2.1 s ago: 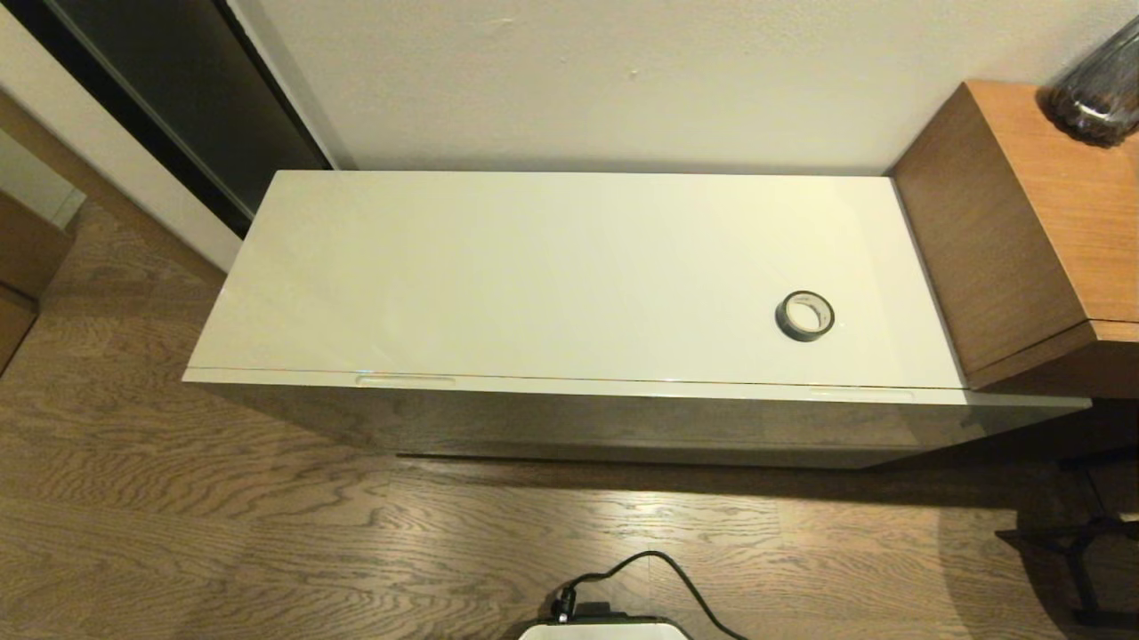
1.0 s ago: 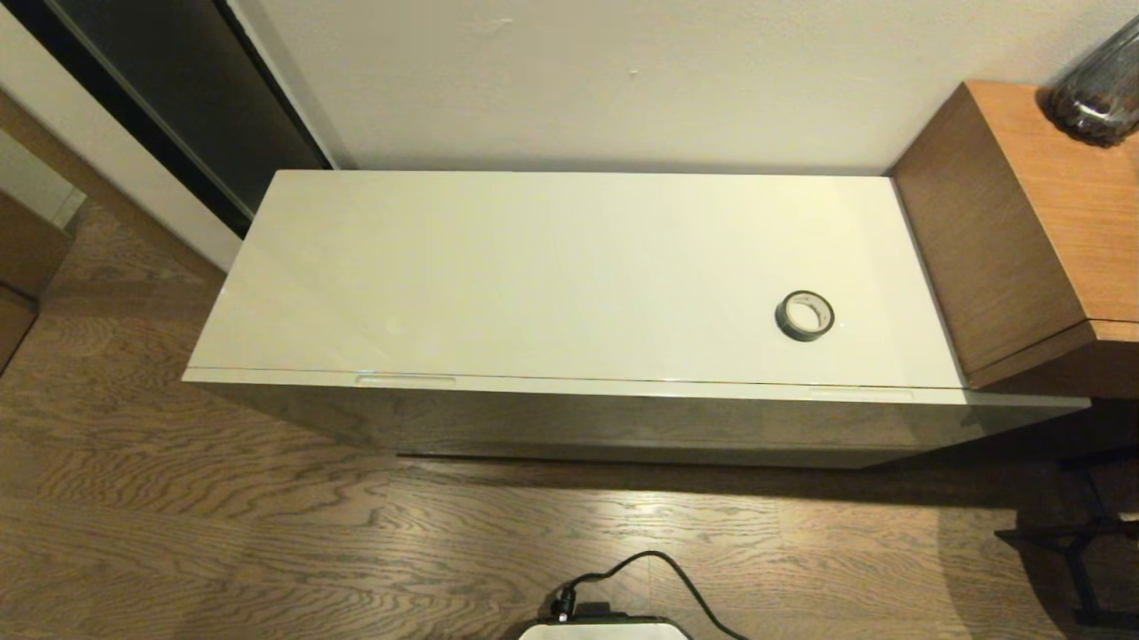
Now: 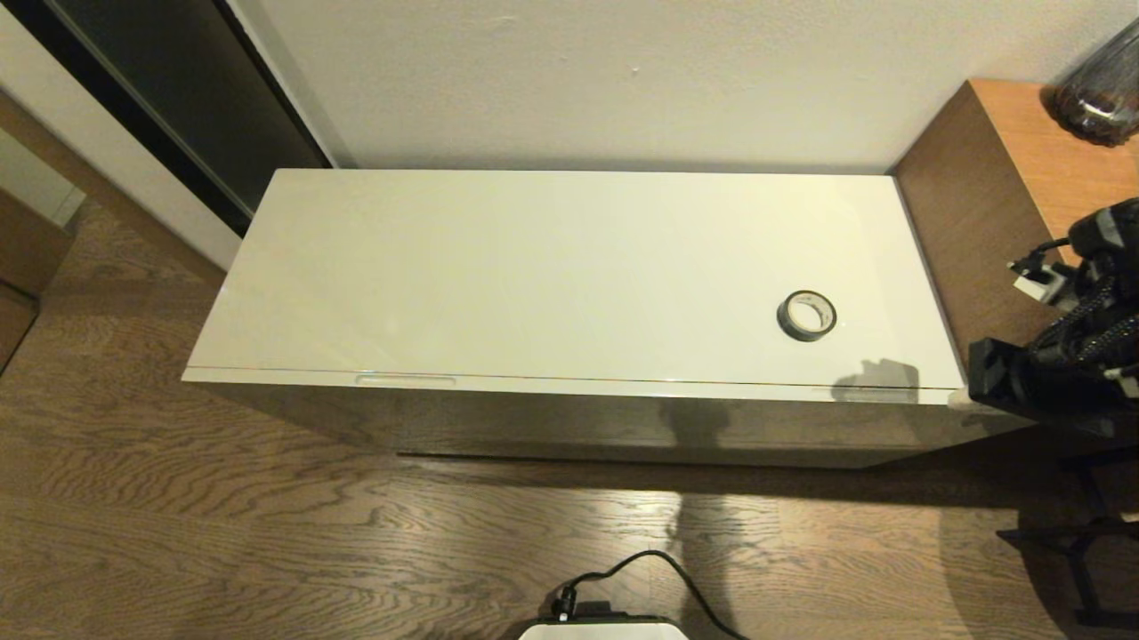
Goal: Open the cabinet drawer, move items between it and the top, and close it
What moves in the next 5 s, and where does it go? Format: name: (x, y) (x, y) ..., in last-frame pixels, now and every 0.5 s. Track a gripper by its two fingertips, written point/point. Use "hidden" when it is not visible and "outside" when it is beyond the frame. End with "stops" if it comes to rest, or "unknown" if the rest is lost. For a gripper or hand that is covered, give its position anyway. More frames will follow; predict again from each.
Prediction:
robot's right gripper: (943, 397)/(945, 398) (896, 407)/(899, 408) (878, 386)/(881, 387) (866, 385)/(868, 386) (860, 392)/(862, 393) (856, 407)/(858, 408) (878, 458)/(880, 459) (907, 476)/(910, 478) (856, 395)/(858, 397) (835, 392)/(837, 394) (848, 458)/(851, 459)

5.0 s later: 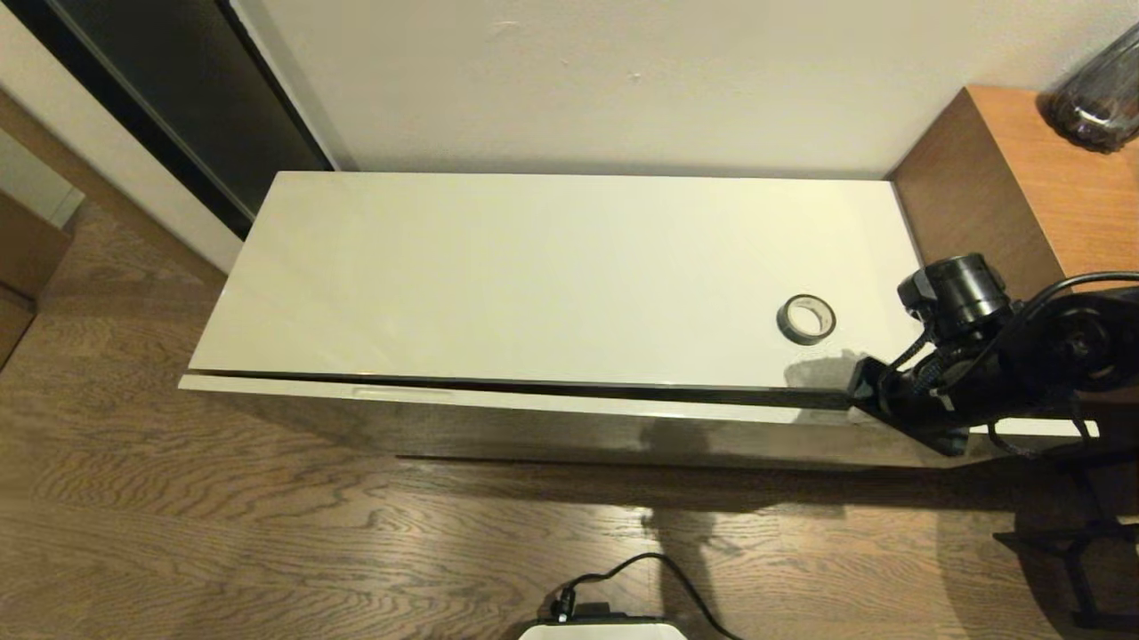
black tape roll: (804, 315) (804, 315) (804, 315) (804, 315) (804, 315) (804, 315) (804, 315) (804, 315) (809, 320) (834, 344) (859, 412)
glossy white cabinet drawer: (630, 420) (625, 465) (620, 510) stops
robot's right gripper: (848, 458)/(851, 459) (897, 533)/(900, 535) (892, 479)/(895, 480) (889, 379)/(891, 380) (842, 327)/(844, 328) (812, 305)/(819, 306) (781, 297)/(837, 306) (769, 306)/(841, 320) (775, 303)/(827, 313) (799, 316)/(850, 326) (830, 397)/(885, 410)

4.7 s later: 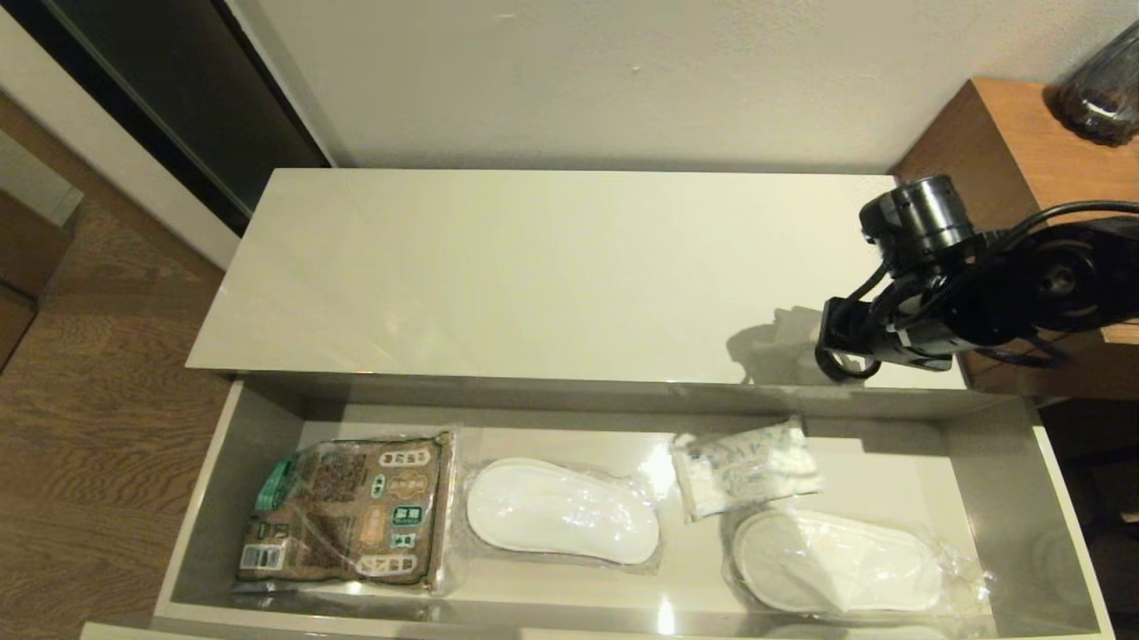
black tape roll: (847, 356) (865, 441) (853, 464) (838, 482) (820, 506) (811, 528) (806, 526) stops
robot's right gripper: (812, 338)/(865, 347) (830, 419)/(884, 433) (823, 420)/(872, 435) (809, 441)/(855, 456) (791, 461)/(834, 475) (787, 491)/(829, 504) (781, 496)/(834, 510) (782, 490)/(852, 506) (807, 452)/(893, 465) (919, 457)/(998, 466) (1014, 554)/(1017, 555)

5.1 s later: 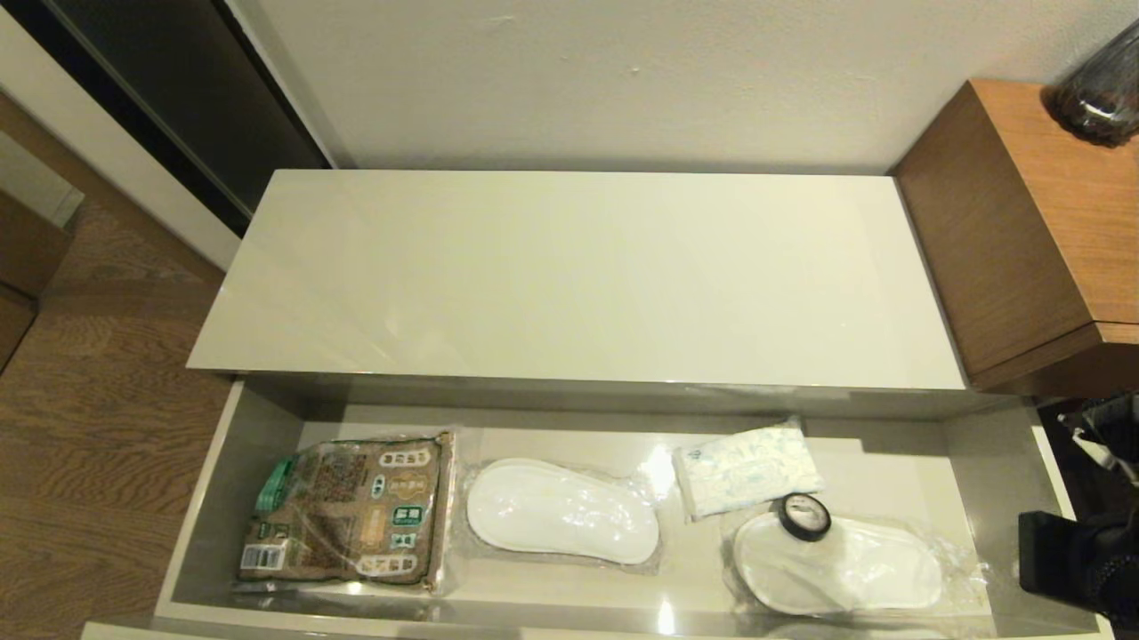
black tape roll: (804, 517) (804, 517) (804, 517) (802, 506) (796, 472) (790, 439) (787, 422) (787, 420) (787, 419) (783, 402) hidden
glossy white cabinet drawer: (619, 516) (619, 516) (619, 516) (620, 508) (621, 486) (622, 464) (623, 452) (623, 451) (623, 449) (625, 437) (629, 420)
robot's right gripper: (1010, 568)/(1014, 569) (972, 619)/(976, 620) outside outside outside (871, 572)/(874, 573) (859, 488)/(862, 489) (869, 522)/(872, 523) (843, 554)/(846, 555) (822, 527)/(824, 528) (793, 435)/(795, 436)

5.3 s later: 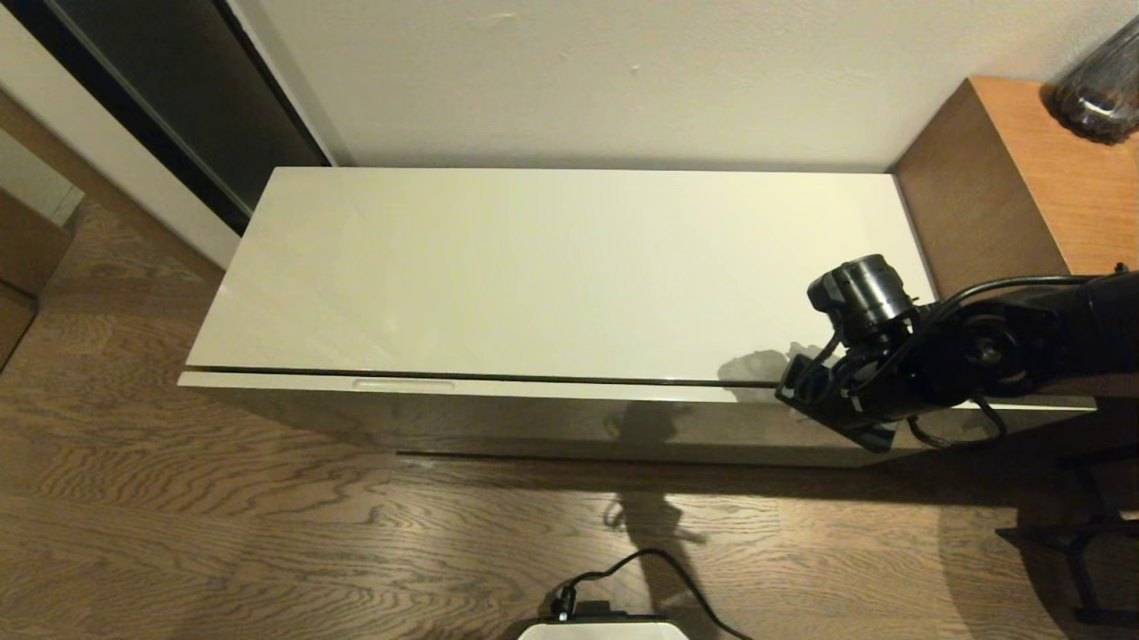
robot's right gripper: (786, 405)/(788, 407) (832, 396)/(835, 398) (1040, 440)/(1044, 441) outside outside outside outside outside stops

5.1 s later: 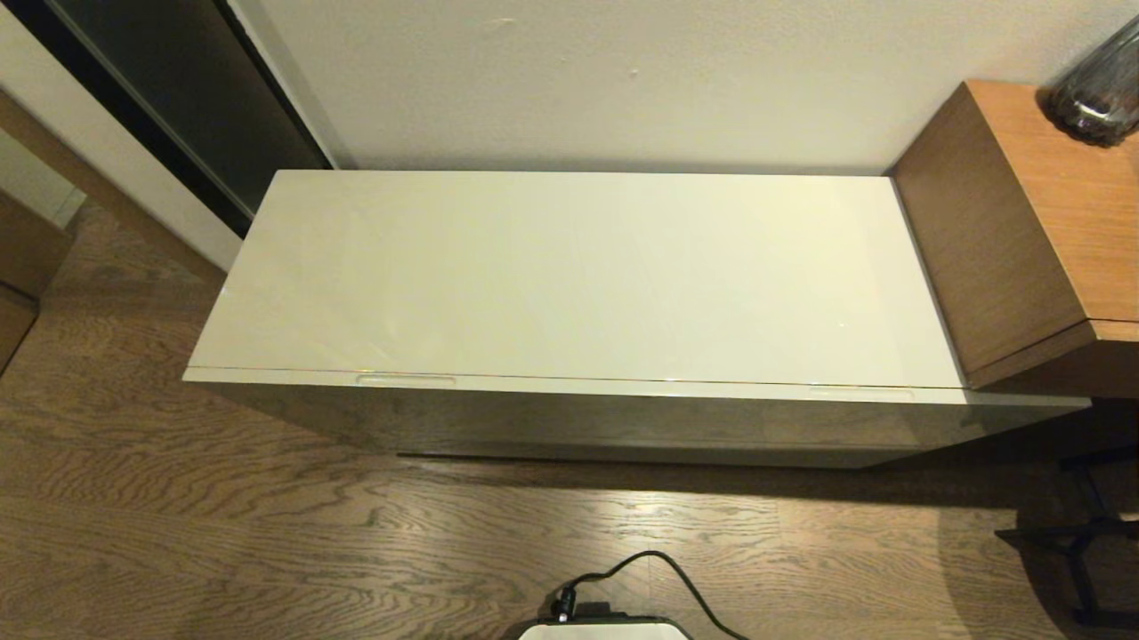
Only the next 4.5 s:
robot's right gripper: outside outside outside outside (999, 463)/(1002, 464) (868, 390)/(870, 391) (839, 375)/(841, 376) (837, 392)/(839, 393) (844, 422)/(846, 423) (874, 471)/(876, 472)

